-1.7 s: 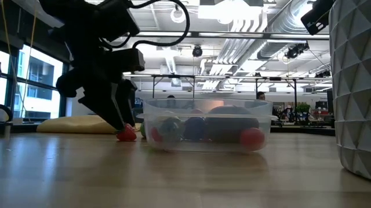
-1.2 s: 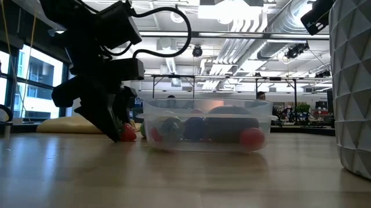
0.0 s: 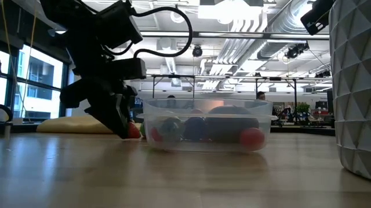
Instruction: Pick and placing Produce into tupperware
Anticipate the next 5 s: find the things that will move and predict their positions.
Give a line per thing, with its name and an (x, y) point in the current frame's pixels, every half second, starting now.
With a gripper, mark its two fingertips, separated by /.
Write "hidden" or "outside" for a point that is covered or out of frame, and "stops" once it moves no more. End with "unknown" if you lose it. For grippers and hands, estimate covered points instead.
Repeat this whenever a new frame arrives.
red strawberry: (131, 131) (133, 119) (148, 98) (171, 69) (184, 73) (181, 106) (183, 110) (190, 129) (194, 135) stops
robot's left gripper: (132, 135)/(126, 139) (135, 133)/(129, 135) (144, 91)/(140, 90) (176, 42)/(169, 37) (192, 79)/(180, 78) (184, 113)/(170, 113) (183, 113)/(169, 113) (186, 113)/(166, 113) (183, 72)/(168, 72) (165, 48)/(156, 48) (157, 71)/(147, 69)

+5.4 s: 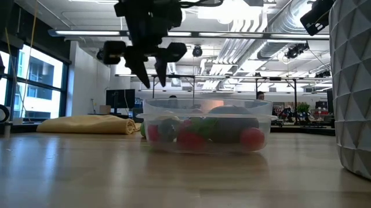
robot's left gripper: (161, 86)/(148, 87) (170, 90)/(157, 92) (168, 89)/(151, 90) (169, 101)/(142, 102) (168, 116)/(141, 116) (167, 127)/(140, 127) (165, 130)/(139, 130) (165, 132)/(138, 132) (163, 136)/(137, 136) (162, 136)/(140, 136) (162, 136)/(140, 136)

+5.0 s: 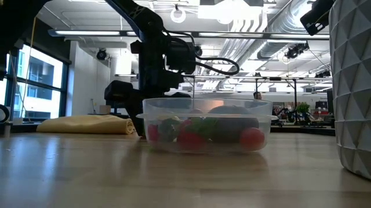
green lime: (151, 129) (152, 129) (152, 129) (152, 129) (154, 129) (157, 129) (157, 129) (158, 129) (160, 112) (164, 73) (175, 42)
robot's left gripper: (162, 136)/(140, 136) (161, 136)/(141, 136) (162, 136)/(142, 136) (164, 136)/(140, 135) (162, 137)/(144, 135) (157, 137)/(149, 135) (157, 137)/(151, 135) (159, 137)/(153, 135) (162, 129)/(156, 127) (173, 80)/(165, 76) (188, 47)/(174, 43)

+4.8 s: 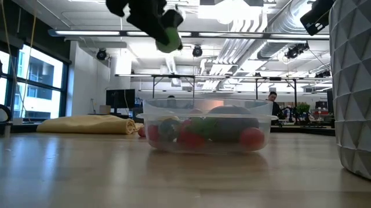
green lime: (168, 40) (180, 58) (183, 88) (184, 102) (183, 105) (184, 111) (184, 115) stops
robot's left gripper: (180, 50)/(167, 46) (199, 67)/(179, 65) (198, 99)/(172, 99) (200, 111)/(173, 114) (200, 113)/(173, 117) (205, 106)/(176, 109) (205, 59)/(178, 55) (184, 39)/(165, 33) (162, 95)/(149, 91) (153, 113)/(138, 113) (151, 124)/(136, 125)

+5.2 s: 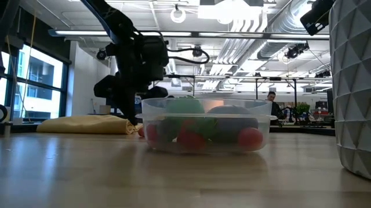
small orange-red fruit: (144, 132) (144, 132) (144, 132) (144, 132) (144, 132) (144, 132) (144, 132) (145, 132) (148, 124) (160, 86) (172, 57)
robot's left gripper: (151, 125)/(136, 125) (149, 133)/(133, 133) (151, 132)/(137, 134) (151, 134)/(137, 136) (150, 134)/(138, 136) (149, 134)/(139, 136) (150, 134)/(140, 136) (149, 134)/(140, 136) (148, 134)/(141, 136) (154, 117)/(148, 118) (177, 52)/(170, 53)

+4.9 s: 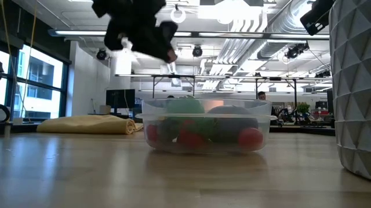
small orange-red fruit: (170, 56) (183, 58) (180, 94) hidden hidden hidden hidden hidden hidden hidden hidden
robot's left gripper: (174, 61)/(168, 62) (190, 59)/(183, 60) (188, 96)/(180, 97) (178, 104)/(169, 105) (182, 103)/(170, 105) (195, 62)/(186, 63) (189, 31)/(183, 31) (176, 69)/(169, 70) (175, 100)/(170, 101) (172, 110)/(174, 107) (179, 108)/(183, 105)

